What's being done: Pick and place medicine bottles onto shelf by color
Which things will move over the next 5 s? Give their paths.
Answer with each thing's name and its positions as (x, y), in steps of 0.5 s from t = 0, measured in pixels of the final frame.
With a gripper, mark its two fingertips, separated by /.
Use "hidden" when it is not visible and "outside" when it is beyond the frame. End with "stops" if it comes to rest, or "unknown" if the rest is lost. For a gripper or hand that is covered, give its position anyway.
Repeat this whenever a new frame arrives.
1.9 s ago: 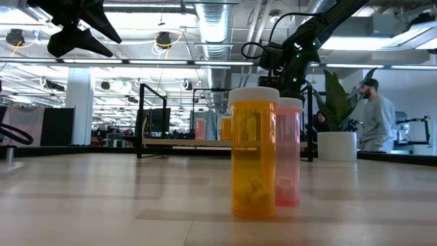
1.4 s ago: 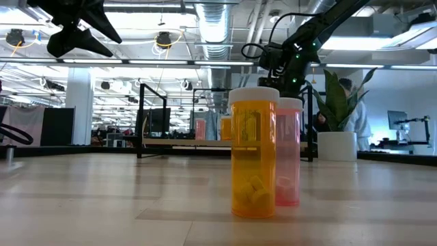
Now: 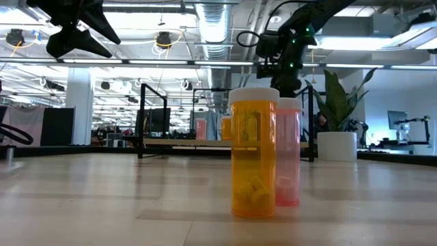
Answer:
pink pill bottle: (285, 152) (285, 152) (285, 152) (285, 152) (285, 152) (285, 152) (285, 152) (285, 152) (285, 152) (296, 150) (295, 142)
robot's left gripper: (112, 56)/(120, 44) (111, 57)/(118, 46) (113, 53)/(118, 41) (130, 19)/outside outside outside outside outside outside outside outside
robot's right gripper: (273, 116)/(272, 115) (268, 109)/(267, 109) (256, 62)/(258, 67) (316, 15)/(310, 28) outside outside outside (316, 97)/(272, 97) (293, 95)/(255, 95) (311, 159)/(276, 149) (305, 138)/(279, 133)

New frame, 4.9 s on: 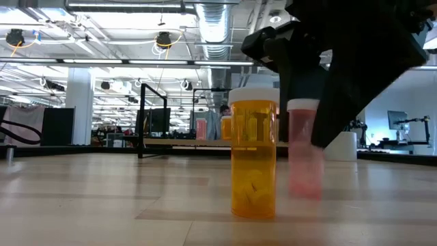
pink pill bottle: (305, 148) (256, 117) (216, 95) (206, 96) (201, 101) (201, 111) (199, 119) (200, 122) (198, 122) (196, 116) (201, 123)
robot's left gripper: outside outside (97, 18)/outside (102, 42)/(107, 35) (109, 52)/(113, 47) (113, 54)/(118, 50) (113, 54)/(120, 50) (115, 54)/(121, 50) stops
robot's right gripper: (311, 155)/(284, 148) (238, 81)/(231, 82) (210, 92)/(213, 92) (198, 88)/(204, 91) (199, 103)/(205, 105) (194, 105)/(201, 107) (196, 115)/(202, 116) (195, 118)/(201, 119) (194, 116)/(198, 116) (186, 108)/(190, 108) (196, 116)/(200, 116)

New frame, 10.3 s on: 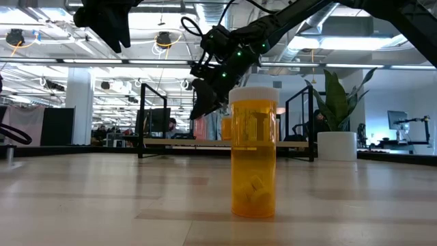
robot's left gripper: (120, 53)/(128, 48) (120, 53)/(128, 48) (120, 53)/(128, 48) (120, 53)/(127, 49) (120, 53)/(127, 49) (119, 53)/(127, 49) (122, 52)/(128, 47) (133, 42)/(140, 31) outside outside outside
robot's right gripper: (190, 117)/(194, 117) (191, 118)/(195, 118) (191, 121)/(195, 121) (189, 121)/(193, 120) (187, 120)/(194, 120) (192, 93)/(198, 95) (228, 72)/(229, 77) (289, 20)/(286, 31) (362, 36)/(359, 57) (395, 45)/(382, 65) (411, 67)/(393, 85)

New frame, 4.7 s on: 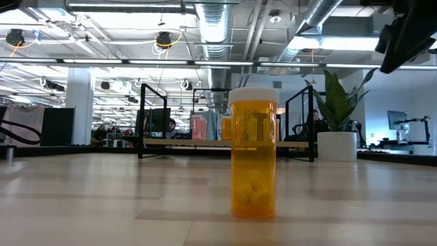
short orange pill bottle: hidden hidden hidden hidden hidden hidden (25, 118) (107, 108) (217, 97) (224, 100) (225, 106)
robot's left gripper: outside outside outside outside outside outside outside (145, 101)/(170, 91) (211, 97)/(225, 91) (222, 100)/(230, 95) (236, 107)/(242, 100)
robot's right gripper: (400, 56)/(386, 75) (409, 64)/(391, 83) (406, 60)/(389, 80) (406, 60)/(388, 80) (406, 60)/(388, 80) (406, 61)/(387, 80) (394, 65)/(378, 82) (368, 72)/(359, 86) (335, 83)/(335, 93) (309, 95)/(317, 102) (310, 103)/(319, 108)

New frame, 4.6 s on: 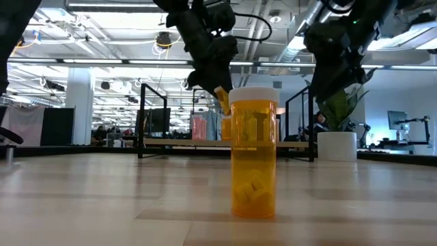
short orange pill bottle: (225, 100) (225, 108) (225, 115) (226, 121) (228, 122) (228, 124) (227, 125) (224, 126) stops
robot's left gripper: (223, 100)/(230, 94) (236, 107)/(241, 101) (222, 114)/(228, 113) (222, 120)/(229, 119) (223, 121)/(230, 120) (223, 124)/(230, 122) (221, 124)/(229, 123) (220, 124)/(229, 123) (220, 124)/(229, 123) (221, 124)/(231, 122) (225, 121)/(235, 120)

